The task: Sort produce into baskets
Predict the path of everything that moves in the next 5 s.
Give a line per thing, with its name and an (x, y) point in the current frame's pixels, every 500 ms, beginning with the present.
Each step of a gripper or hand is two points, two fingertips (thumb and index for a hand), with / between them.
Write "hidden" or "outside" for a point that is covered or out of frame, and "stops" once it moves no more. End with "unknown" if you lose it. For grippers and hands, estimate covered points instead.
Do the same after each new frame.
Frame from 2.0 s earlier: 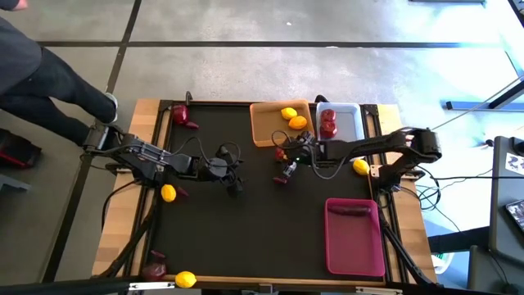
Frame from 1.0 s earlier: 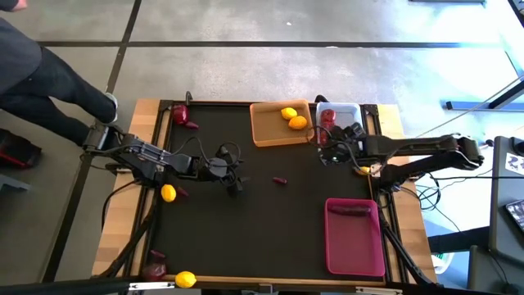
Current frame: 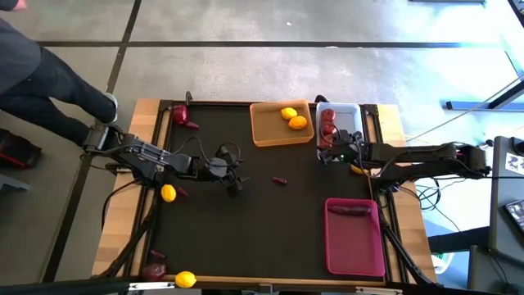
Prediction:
left gripper: (244, 161)/(250, 179) (244, 161)/(250, 179) (244, 161)/(251, 179) (241, 161)/(246, 179) (223, 153)/(228, 170) (215, 125)/(221, 138) (196, 115)/(208, 125) (180, 108)/(197, 114) (176, 112)/(194, 118) (177, 115)/(194, 121) (183, 115)/(198, 122)
right gripper: (325, 135)/(323, 151) (326, 135)/(323, 152) (327, 136)/(323, 153) (323, 131)/(320, 153) (317, 128)/(311, 145) (310, 133)/(298, 150) (299, 139)/(288, 157) (291, 144)/(280, 162) stops

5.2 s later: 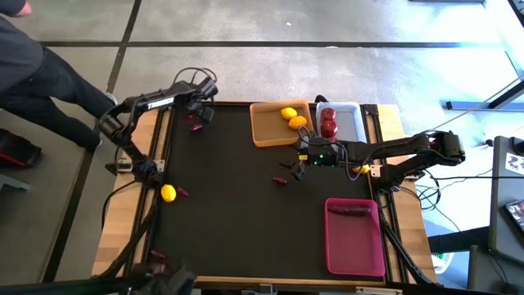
dark red apple: (192, 117) (219, 116) (247, 142) (264, 154) (273, 159) (275, 159) (294, 145) (321, 123) (338, 111) (342, 111) (339, 116)
left gripper: (186, 115)/(201, 121) (219, 110)/(224, 125) (247, 134)/(250, 150) (263, 146)/(267, 162) (272, 151)/(276, 167) (267, 152)/(273, 173) (251, 160)/(258, 180) (244, 166)/(251, 184) stops
right gripper: (291, 144)/(279, 164) (288, 147)/(278, 167) (281, 151)/(274, 170) (276, 152)/(271, 169) (274, 152)/(270, 167) (274, 152)/(271, 167) (292, 138)/(289, 153) (318, 116)/(316, 130) (333, 106)/(331, 119) (338, 106)/(336, 119) (336, 110)/(333, 124)

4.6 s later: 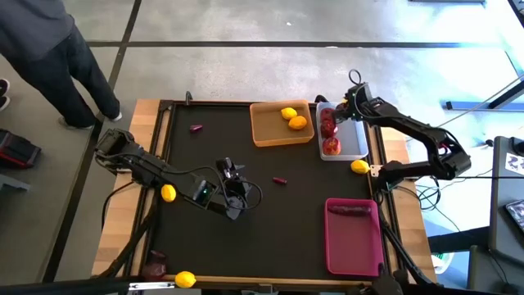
dark red apple: (342, 111) (338, 117) (338, 117) (342, 119) (345, 121) (347, 122) hidden (347, 122) stops
left gripper: (245, 166)/(251, 185) (245, 166)/(251, 185) (245, 166)/(251, 185) (245, 166)/(251, 185) (245, 166)/(251, 185) (238, 169)/(243, 189) (216, 176)/(217, 196) (194, 181)/(190, 200) (187, 184)/(182, 199) (190, 187)/(185, 198) (192, 190)/(189, 197)
right gripper: (338, 106)/(336, 120) (335, 111)/(332, 125) (334, 110)/(333, 125) (333, 109)/(333, 125) (332, 109)/(332, 124) (325, 115)/(324, 133) (309, 138)/(305, 158) (298, 160)/(291, 181) (292, 166)/(287, 186) stops

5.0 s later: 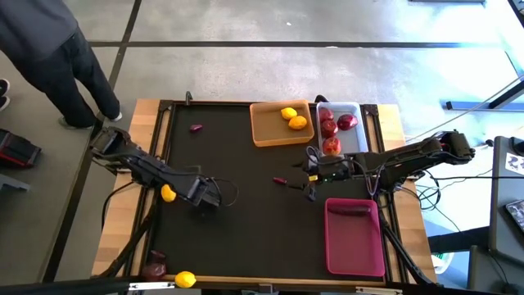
small purple sweet potato: hidden hidden (257, 194) (261, 191) (270, 196) (293, 209) (311, 219) hidden hidden hidden (346, 223)
left gripper: (192, 190)/(189, 197) (236, 196)/(236, 201) (260, 191)/(260, 197) (263, 189)/(264, 194) (260, 189)/(261, 196) (252, 191)/(253, 202) (246, 192)/(246, 206) stops
right gripper: (292, 166)/(287, 186) (279, 170)/(277, 191) (267, 177)/(266, 198) (261, 186)/(261, 197) (266, 194)/(267, 199) (289, 206)/(291, 212) (313, 217)/(315, 223) (341, 220)/(343, 225) (342, 217)/(345, 228) (324, 202)/(326, 217) (295, 180)/(294, 197)

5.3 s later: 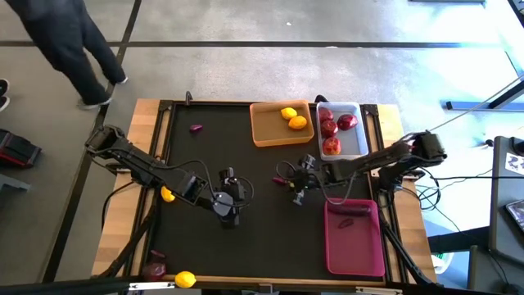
small purple sweet potato: (279, 180) (279, 180) (279, 180) (307, 196) (332, 211) (337, 216) (340, 218) (341, 217) hidden (341, 217) (341, 217)
left gripper: (246, 191)/(246, 206) (246, 191)/(246, 206) (246, 191)/(246, 206) (246, 191)/(246, 206) (246, 191)/(246, 206) (246, 191)/(246, 206) (246, 191)/(246, 206) (238, 181)/(239, 196) (219, 153)/(223, 169) (203, 129)/(209, 144) (194, 123)/(200, 134)
right gripper: (283, 175)/(281, 190) (279, 174)/(277, 187) (279, 177)/(277, 184) (306, 193)/(304, 199) (330, 208)/(329, 214) (335, 213)/(335, 219) (337, 213)/(337, 223) (328, 200)/(327, 217) (311, 180)/(307, 198) (303, 172)/(299, 191) (301, 174)/(298, 193)
bystander's hand: outside (60, 42)/(66, 45) (25, 10)/(20, 14) (29, 12)/(36, 22) (34, 21)/(52, 36) (31, 43)/(46, 54) (18, 51)/(29, 59) (2, 30)/(10, 33) (2, 8)/(11, 9) outside outside

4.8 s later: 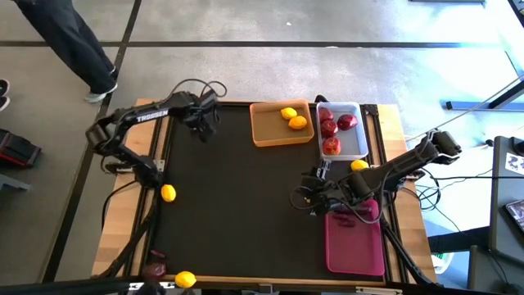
stubby purple sweet potato: hidden hidden hidden (219, 138) (233, 156) (245, 177) (256, 186) (266, 192) (277, 197) (327, 215) hidden
left gripper: (195, 122)/(201, 135) (194, 124)/(199, 133) (195, 124)/(198, 131) (210, 130)/(213, 137) (234, 153)/(234, 159) (245, 174)/(245, 181) (248, 179)/(248, 189) (248, 181)/(248, 193) (249, 183)/(249, 197) stops
right gripper: (301, 174)/(298, 193) (300, 174)/(297, 193) (300, 175)/(296, 193) (299, 175)/(295, 193) (286, 178)/(283, 197) (269, 177)/(266, 196) (268, 182)/(266, 197) (271, 188)/(270, 199) (273, 194)/(273, 201) (323, 211)/(324, 218) (337, 215)/(338, 221)

